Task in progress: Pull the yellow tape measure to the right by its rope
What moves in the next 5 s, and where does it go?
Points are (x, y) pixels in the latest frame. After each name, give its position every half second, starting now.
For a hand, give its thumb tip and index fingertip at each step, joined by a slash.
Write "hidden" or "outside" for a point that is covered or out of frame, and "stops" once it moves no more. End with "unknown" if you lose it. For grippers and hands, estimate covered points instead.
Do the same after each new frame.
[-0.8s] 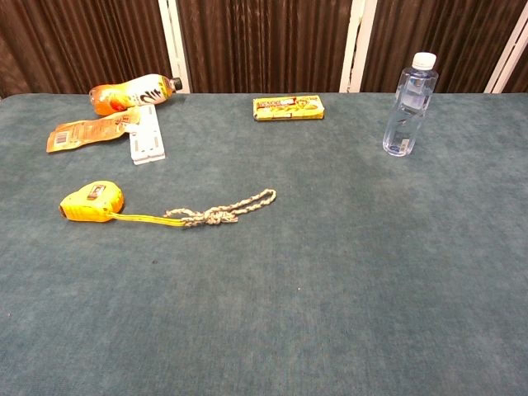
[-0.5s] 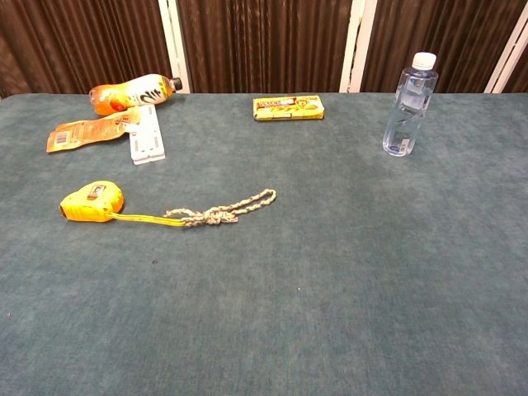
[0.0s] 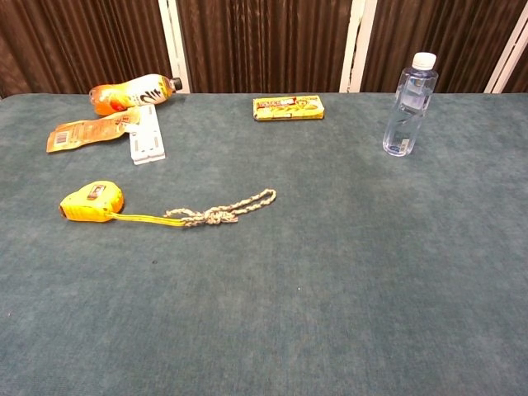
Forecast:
knotted beige rope: (219, 211) (219, 211) (219, 211) (219, 211) (219, 211) (219, 211) (219, 211) (220, 211) (222, 210) (223, 211) (236, 202)
right robot hand: outside (484, 179)/(438, 97) (390, 170)/(363, 124) (323, 174)/(308, 149) (291, 189)/(279, 167) (272, 197)/(263, 178) (264, 200)/(258, 185) (267, 200)/(265, 192) (271, 199)/(267, 188) (272, 199)/(271, 192) (283, 196)/(288, 191)

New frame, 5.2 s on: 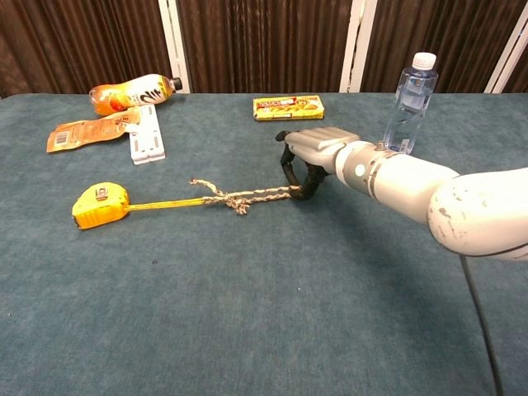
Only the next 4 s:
yellow tape measure: (101, 205) (129, 206) (188, 210) (280, 222) (391, 232) (455, 235) stops
knotted beige rope: (245, 196) (275, 196) (342, 208) (450, 212) (518, 196) hidden hidden (498, 216) (498, 216)
right robot hand: (292, 193)/(297, 189) (325, 192)/(331, 188) (403, 209)/(410, 203) (520, 209)/(526, 200) outside outside outside outside outside

